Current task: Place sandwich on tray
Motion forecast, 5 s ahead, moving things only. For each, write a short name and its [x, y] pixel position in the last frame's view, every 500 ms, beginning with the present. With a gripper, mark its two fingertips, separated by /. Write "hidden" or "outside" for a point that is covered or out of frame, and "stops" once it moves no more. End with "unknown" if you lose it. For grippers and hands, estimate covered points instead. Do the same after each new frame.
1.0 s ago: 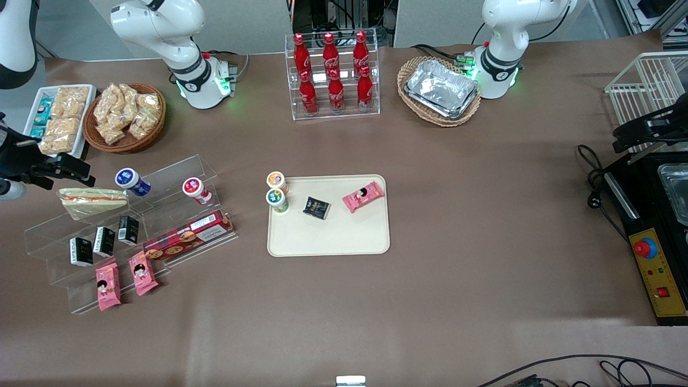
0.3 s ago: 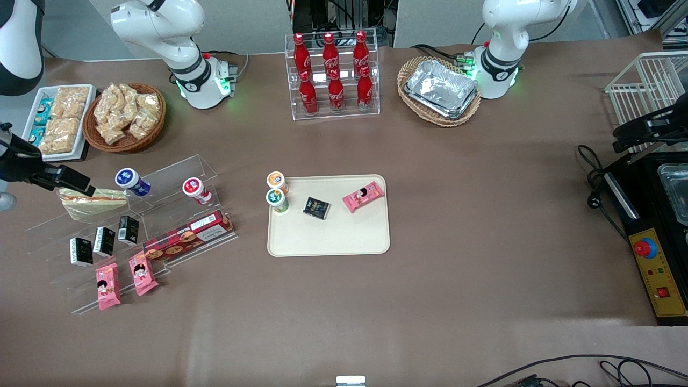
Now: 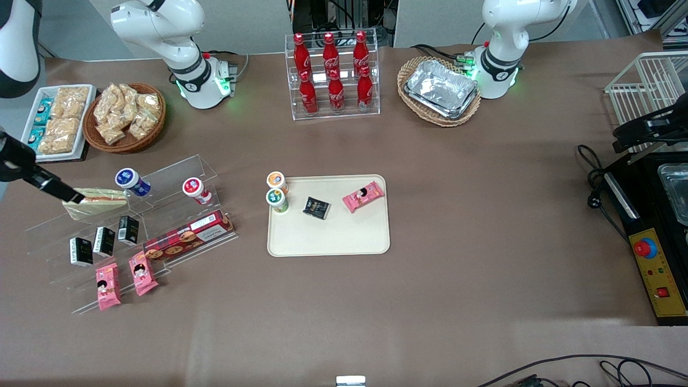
wrapped triangular sandwich: [91, 201] [91, 201] [91, 201] [91, 201] [91, 201] [91, 201] [87, 200] [76, 198] [61, 191] [105, 195] [191, 206]
gripper: [55, 180]/[82, 199] [38, 174]/[45, 205] [40, 182]/[40, 215] [59, 184]/[56, 216] [73, 184]/[67, 215] [86, 189]/[81, 217] [92, 197]/[90, 212] [76, 195]/[76, 204] [41, 183]/[41, 189] [94, 188]/[95, 195] [188, 201]/[188, 208]

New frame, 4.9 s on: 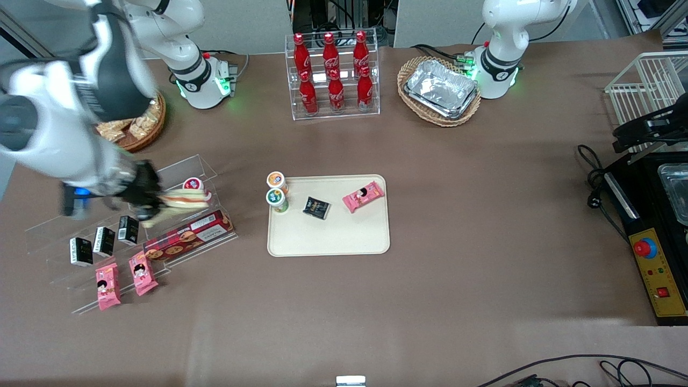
wrapped triangular sandwich: [174, 203] [246, 213] [289, 220] [314, 230] [319, 237] stops
gripper: [165, 199]/[165, 206] [244, 209]/[244, 215] [295, 218]/[295, 224] [314, 228]/[314, 233] [319, 233]/[318, 238] [317, 233]/[315, 248] [310, 225]/[306, 255] [239, 202]/[245, 236] [154, 201]/[175, 227] [123, 199]/[156, 211] [84, 195]/[125, 193]

